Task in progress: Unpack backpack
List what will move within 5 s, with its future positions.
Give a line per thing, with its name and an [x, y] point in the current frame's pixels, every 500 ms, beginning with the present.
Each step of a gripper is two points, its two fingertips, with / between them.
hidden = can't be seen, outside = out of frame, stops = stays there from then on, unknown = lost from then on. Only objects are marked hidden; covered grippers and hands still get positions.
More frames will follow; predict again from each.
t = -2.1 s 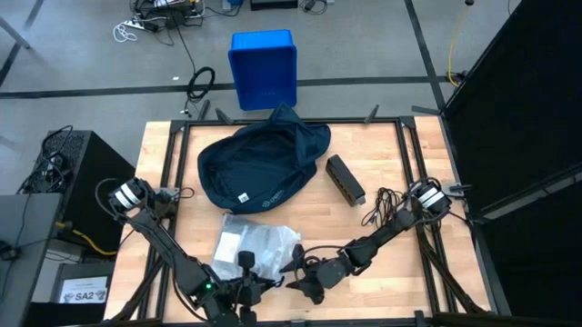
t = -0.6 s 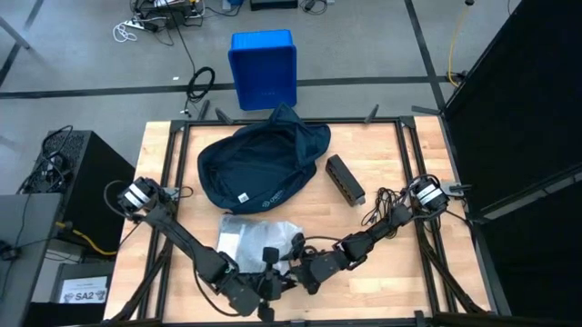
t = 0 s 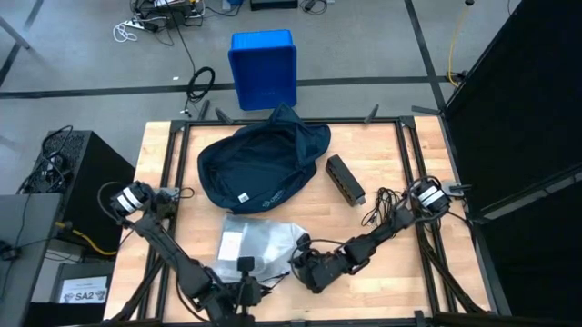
translucent zip pouch: [260, 249] [266, 253] [266, 253] [266, 254] [266, 255] [265, 257] stops
robot's left gripper: [269, 291]/[269, 291] [264, 279]/[264, 279] [270, 284]/[270, 284] [276, 285]/[276, 285] [278, 286]/[278, 286] [271, 295]/[271, 295] stops
robot's right gripper: [290, 262]/[290, 262] [296, 269]/[296, 269] [298, 282]/[296, 272] [296, 291]/[292, 277] [292, 292]/[290, 286] [292, 293]/[292, 292] [295, 299]/[291, 291] [291, 297]/[288, 288] [289, 298]/[287, 292] [290, 303]/[286, 295] [291, 300]/[291, 300]

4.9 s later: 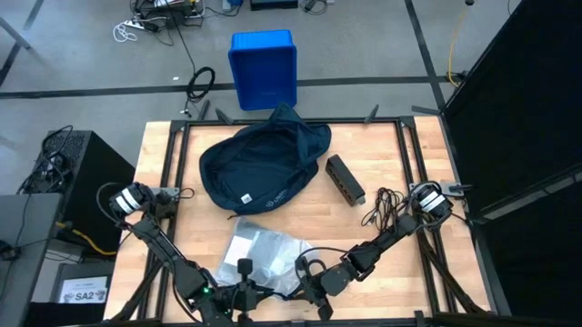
translucent zip pouch: [266, 259] [276, 262] [284, 264] [283, 258] [284, 253] [284, 253] [284, 253] [284, 252] [286, 250] [288, 249] [293, 247]
robot's left gripper: [273, 292]/[273, 292] [269, 299]/[269, 299] [249, 305]/[249, 305] [231, 282]/[231, 282] [217, 277]/[217, 277] [226, 285]/[227, 288] [251, 288]/[255, 302] [269, 273]/[271, 285] [268, 258]/[269, 269] [274, 260]/[274, 261] [278, 255]/[278, 255]
robot's right gripper: [290, 299]/[290, 299] [298, 289]/[298, 289] [312, 289]/[312, 289] [312, 282]/[312, 282] [318, 275]/[318, 275] [318, 274]/[318, 274] [316, 276]/[316, 276] [316, 277]/[316, 277] [316, 277]/[316, 277] [318, 276]/[317, 275] [323, 276]/[322, 268]

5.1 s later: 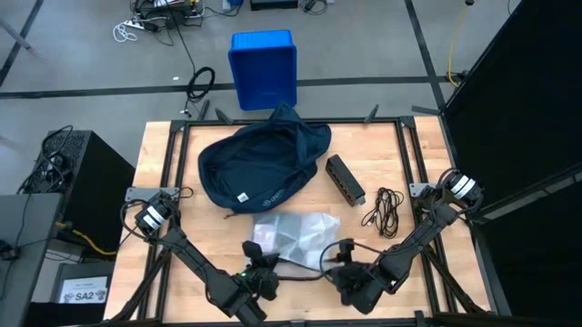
translucent zip pouch: [294, 246] [297, 244] [297, 244] [298, 239] [298, 233] [294, 235] [286, 242] [279, 249] stops
robot's left gripper: [280, 253]/[280, 253] [286, 247]/[286, 247] stops
robot's right gripper: [326, 271]/[326, 261] [331, 275]/[331, 259] [316, 291]/[316, 270] [297, 279]/[299, 260] [299, 257]/[303, 237] [302, 240]/[308, 223] [303, 236]/[310, 221] [300, 271]/[301, 253] [308, 271]/[309, 253] [303, 276]/[304, 253] [306, 283]/[304, 257]

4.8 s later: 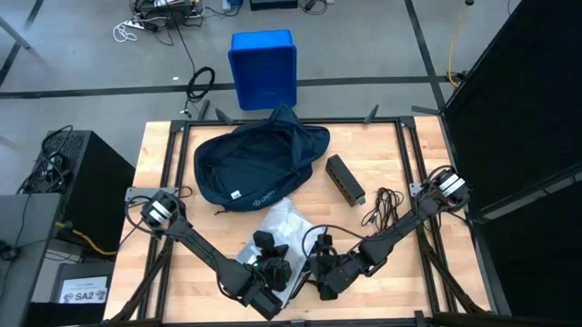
robot's left gripper: [288, 245]/[288, 245] [289, 246]/[289, 246] [288, 247]/[288, 247] [288, 247]/[288, 247] [288, 247]/[288, 247] [288, 247]/[288, 247] [289, 248]/[289, 248] [288, 252]/[288, 252] [285, 273]/[285, 273] [244, 255]/[244, 255] [236, 261]/[236, 261]
robot's right gripper: [305, 279]/[304, 255] [304, 280]/[304, 256] [300, 284]/[299, 264] [298, 282]/[297, 266] [313, 279]/[312, 261] [353, 259]/[356, 242] [363, 249]/[371, 234] [356, 265]/[364, 244] [318, 294]/[317, 276] [296, 276]/[296, 271] [289, 281]/[288, 277]

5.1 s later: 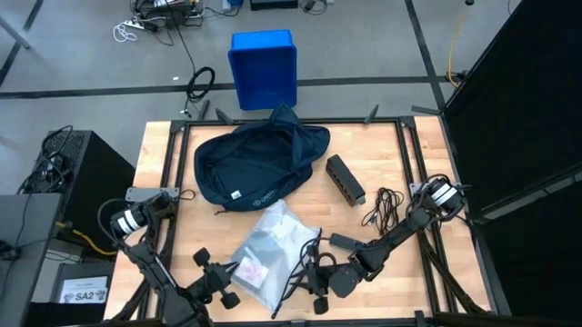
robot's left gripper: [237, 264]/[237, 264] [258, 286]/[258, 286] [279, 298]/[279, 298] [252, 258]/[252, 258] [251, 248]/[251, 249] [253, 244]/[254, 257] [256, 236]/[257, 253] [266, 232]/[267, 251] [269, 230]/[270, 248] [274, 234]/[274, 235] [272, 239]/[272, 239]
robot's right gripper: [290, 283]/[289, 279] [290, 282]/[289, 278] [289, 279]/[289, 276] [290, 278]/[289, 275] [286, 268]/[285, 266] [283, 270]/[283, 261] [272, 258]/[272, 245] [271, 253]/[270, 246] [267, 245]/[267, 245] [267, 242]/[267, 242] [269, 240]/[269, 240]

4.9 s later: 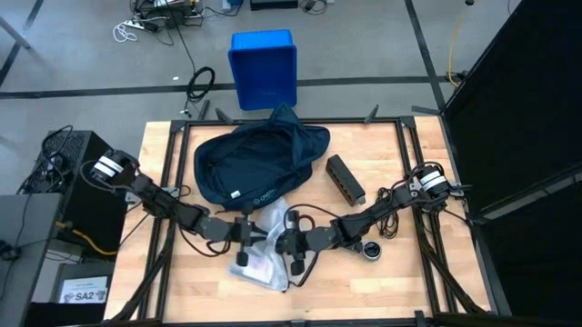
robot's left gripper: [273, 237]/[273, 237] [272, 235]/[271, 246] [269, 239]/[266, 256] [270, 226]/[269, 243] [278, 231]/[277, 248] [282, 228]/[281, 243] [279, 236]/[279, 237] [274, 239]/[274, 239] [273, 247]/[273, 247] stops
robot's right gripper: [269, 241]/[269, 241] [269, 241]/[269, 241] [269, 238]/[269, 238] [268, 237]/[268, 237] [266, 236]/[266, 236] [267, 238]/[267, 238] [267, 238]/[267, 238] [277, 248]/[277, 244] [290, 252]/[290, 248] [282, 255]/[282, 243] [281, 279]/[278, 264]

